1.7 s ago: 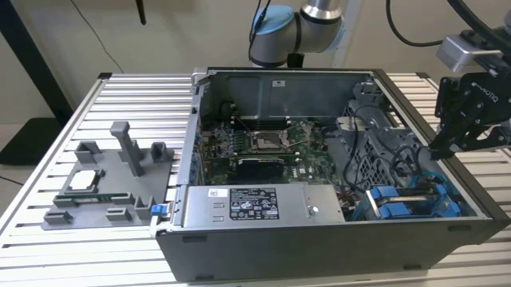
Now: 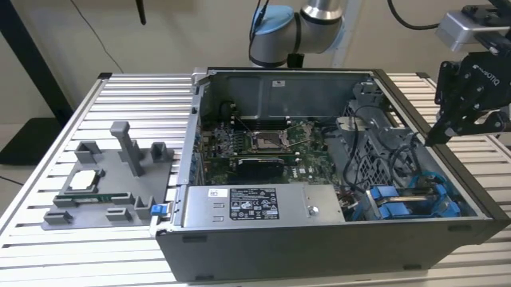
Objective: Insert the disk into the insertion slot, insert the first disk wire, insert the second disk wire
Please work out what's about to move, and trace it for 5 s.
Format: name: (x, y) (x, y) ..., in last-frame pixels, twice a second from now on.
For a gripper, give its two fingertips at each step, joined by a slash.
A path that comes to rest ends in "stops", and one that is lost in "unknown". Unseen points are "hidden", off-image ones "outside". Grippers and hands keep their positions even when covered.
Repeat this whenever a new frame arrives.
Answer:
black disk cable with connector: (402, 153) (398, 157) (396, 159) (396, 160) (396, 161) stops
gripper: (435, 138)/(435, 138) (422, 139)/(422, 139) (417, 144)/(417, 144) (419, 150)/(419, 150) (419, 150)/(419, 150) (420, 152)/(420, 152) (421, 153)/(421, 153) (421, 154)/(421, 154) (421, 156)/(421, 156) stops

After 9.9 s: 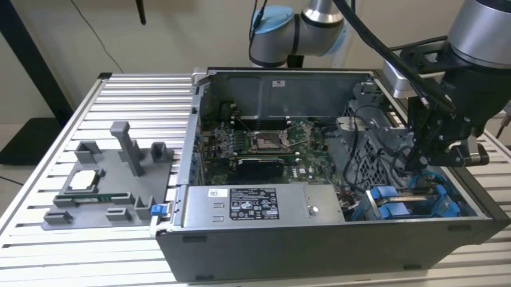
gripper: (416, 164)/(416, 164) (416, 164)/(416, 164) (415, 168)/(415, 168) (417, 173)/(417, 173) (418, 179)/(418, 179) (418, 181)/(418, 181) stops

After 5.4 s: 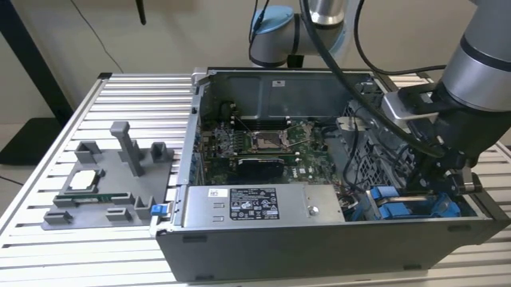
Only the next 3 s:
gripper: (417, 184)/(417, 184) (417, 184)/(417, 184) (412, 149)/(440, 199) (417, 142)/(446, 193) (417, 142)/(447, 192) (417, 142)/(447, 192) (413, 143)/(442, 193)

